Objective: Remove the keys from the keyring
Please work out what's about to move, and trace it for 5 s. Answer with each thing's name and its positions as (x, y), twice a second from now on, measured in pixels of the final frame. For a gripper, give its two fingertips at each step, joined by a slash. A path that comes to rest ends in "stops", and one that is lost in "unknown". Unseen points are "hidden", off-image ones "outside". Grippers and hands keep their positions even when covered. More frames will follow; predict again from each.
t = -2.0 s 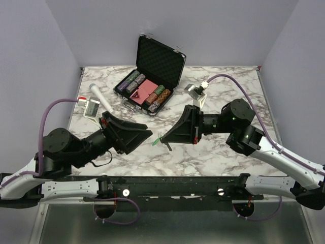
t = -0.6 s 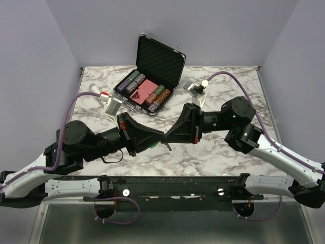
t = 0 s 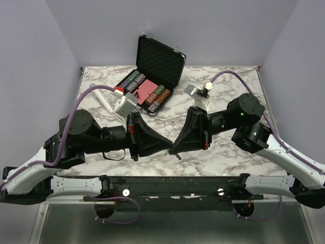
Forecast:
green key: (167, 152) (169, 160) (174, 176) (173, 176) (164, 156) (162, 149) (163, 145) hidden hidden hidden hidden
metal keyring: (170, 151) (172, 156) hidden (177, 172) (168, 154) (166, 145) (167, 141) (167, 141) (167, 145) (167, 148) (170, 154)
silver key: (177, 156) (180, 162) (186, 174) (185, 174) (175, 158) (173, 151) (174, 147) (174, 147) (174, 150) (174, 152) (178, 157)
robot's left gripper: (174, 145)/(174, 145) (176, 153)/(176, 153) (181, 168)/(181, 168) (182, 172)/(182, 172) (168, 139)/(171, 151) (157, 129)/(160, 135) (165, 130)/(167, 137) (167, 132)/(168, 137) (170, 135)/(170, 135) (169, 141)/(169, 141) (171, 147)/(171, 147)
robot's right gripper: (169, 149)/(169, 149) (170, 155)/(170, 155) (176, 170)/(176, 170) (180, 175)/(180, 175) (165, 153)/(165, 153) (169, 145)/(169, 145) (168, 142)/(168, 142) (166, 140)/(166, 140) (167, 141)/(167, 141) (167, 145)/(167, 145) (169, 151)/(169, 151)

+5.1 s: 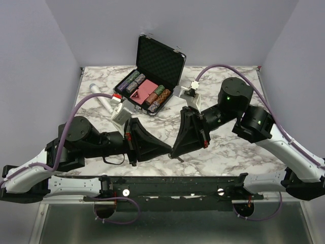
green key: hidden hidden (171, 170) (167, 158) (167, 154) hidden hidden (166, 152) (168, 150) (171, 155) (174, 159)
metal keyring: (171, 156) (177, 165) (179, 169) (170, 155) (171, 149) hidden hidden (172, 148) (172, 148) (175, 153) (178, 158)
silver key: (179, 159) (185, 167) (187, 171) (178, 160) (179, 155) (179, 154) (179, 152) (180, 152) (181, 152) (184, 156) (186, 161)
robot's left gripper: (173, 150)/(173, 150) (178, 161)/(178, 161) (180, 166)/(180, 166) (170, 149)/(171, 164) (162, 137)/(164, 149) (174, 137)/(176, 146) (173, 136)/(176, 144) (174, 138)/(174, 138) (176, 141)/(176, 141) (179, 147)/(179, 147) (179, 151)/(179, 151)
robot's right gripper: (170, 154)/(170, 154) (176, 163)/(176, 163) (179, 168)/(179, 168) (171, 157)/(171, 157) (172, 151)/(172, 151) (172, 149)/(172, 149) (171, 148)/(171, 148) (172, 147)/(172, 147) (172, 146)/(172, 146) (175, 151)/(175, 151) (176, 154)/(176, 154)

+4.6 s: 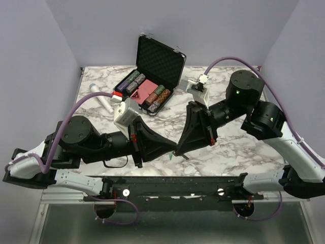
green key: (171, 155) (174, 160) (178, 164) (178, 166) (173, 163) (168, 155) (166, 139) (168, 136) (166, 142) (164, 134) (161, 136)
metal keyring: (175, 153) (178, 159) (181, 164) (181, 167) (176, 164) (171, 154) (169, 135) (171, 132) (170, 139) (166, 134) (165, 133)
silver key: (184, 156) (187, 161) (190, 167) (190, 169) (185, 167) (179, 159) (175, 144) (175, 142) (175, 148) (170, 145) (169, 143)
robot's left gripper: (178, 147)/(178, 147) (180, 152)/(180, 152) (184, 157)/(184, 157) (185, 166)/(185, 166) (180, 165)/(180, 171) (173, 146)/(174, 168) (150, 128)/(153, 146) (151, 127)/(155, 142) (155, 120)/(158, 134) (162, 128)/(166, 135) (158, 123)/(162, 128)
robot's right gripper: (175, 151)/(175, 151) (176, 155)/(176, 155) (180, 159)/(180, 159) (181, 167)/(181, 167) (177, 168)/(177, 168) (170, 153)/(170, 153) (171, 135)/(171, 135) (171, 135)/(171, 135) (170, 142)/(170, 142) (165, 138)/(165, 138) (164, 136)/(164, 136)

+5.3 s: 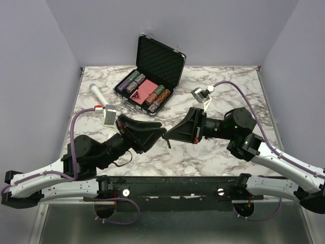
green key: hidden hidden hidden hidden hidden hidden hidden (175, 165) (170, 157) (169, 157) (172, 144)
metal keyring: (165, 136) (164, 135) (162, 136) (165, 144) (165, 152) (173, 162) (182, 172) (180, 169) (174, 159) (173, 152) (175, 140)
silver key: (168, 143) (168, 142) (167, 142) (170, 150) (172, 157) (180, 165) (190, 174) (188, 172) (182, 164) (181, 158) (180, 148)
robot's left gripper: (162, 124)/(166, 128) (163, 124)/(166, 128) (164, 128)/(164, 128) (167, 138)/(167, 138) (167, 147)/(167, 147) (176, 157)/(176, 157) (184, 168)/(184, 168) (182, 166)/(182, 176) (176, 155)/(177, 168) (167, 138)/(173, 148) (158, 130)/(162, 141)
robot's right gripper: (164, 135)/(164, 135) (163, 134)/(163, 134) (163, 136)/(163, 136) (164, 142)/(164, 142) (164, 150)/(164, 150) (171, 160)/(171, 160) (181, 170)/(181, 170) (181, 170)/(181, 170) (175, 162)/(175, 162) (174, 155)/(174, 155) (173, 147)/(173, 147)

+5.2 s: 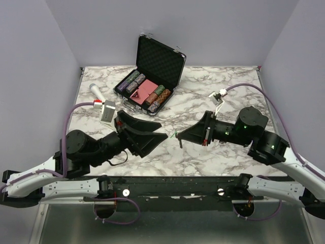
green key: (173, 135) (177, 146) (168, 136) hidden hidden (165, 124) hidden hidden hidden hidden hidden
metal keyring: (176, 134) (181, 145) (170, 138) (168, 133) (167, 129) (167, 127) hidden hidden (166, 132) (166, 135) (168, 142)
silver key: (180, 142) (182, 151) (172, 145) (170, 138) (169, 134) (169, 135) (170, 136) (170, 137) (170, 138) (171, 140) (175, 147)
robot's left gripper: (161, 124)/(167, 134) (148, 131)/(158, 132) (139, 137)/(148, 136) (142, 130)/(148, 131) (158, 119)/(162, 123) (162, 122)/(165, 126) (164, 122)/(167, 125) (167, 123)/(169, 126) (167, 123)/(167, 123) (168, 126)/(168, 126) (171, 137)/(171, 137)
robot's right gripper: (178, 134)/(178, 134) (184, 156)/(184, 156) (169, 140)/(169, 140) (170, 126)/(170, 126) (166, 127)/(166, 127) (166, 129)/(166, 129) (166, 130)/(166, 130) (166, 131)/(166, 131) (166, 132)/(166, 132) (166, 132)/(166, 132) (168, 141)/(168, 141)

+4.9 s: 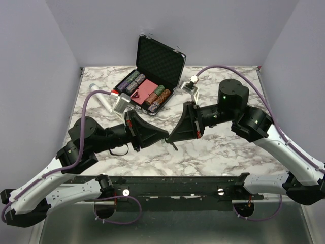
green key: hidden (170, 151) (174, 156) (177, 160) (180, 164) (178, 171) (166, 168) (149, 160) (134, 156) (125, 157) (135, 154)
metal keyring: (167, 140) (173, 149) (177, 155) (180, 160) (183, 164) hidden hidden hidden (187, 138) hidden (169, 127)
silver key: (174, 145) (181, 154) (185, 159) (190, 164) (193, 168) (194, 164) hidden hidden (189, 141) hidden hidden
robot's left gripper: (170, 134)/(170, 134) (176, 144)/(176, 144) (181, 151)/(181, 151) (184, 157)/(184, 157) (185, 160)/(185, 160) (184, 166)/(184, 166) (178, 162)/(178, 162) (155, 147)/(155, 147) (131, 149)/(131, 149) (123, 151)/(123, 151) (137, 148)/(137, 148)
robot's right gripper: (168, 138)/(168, 138) (173, 148)/(173, 148) (178, 154)/(178, 154) (182, 160)/(182, 160) (184, 163)/(184, 163) (185, 163)/(185, 163) (185, 150)/(185, 150) (192, 133)/(192, 133) (183, 132)/(183, 132) (172, 134)/(182, 135) (181, 128)/(194, 130)

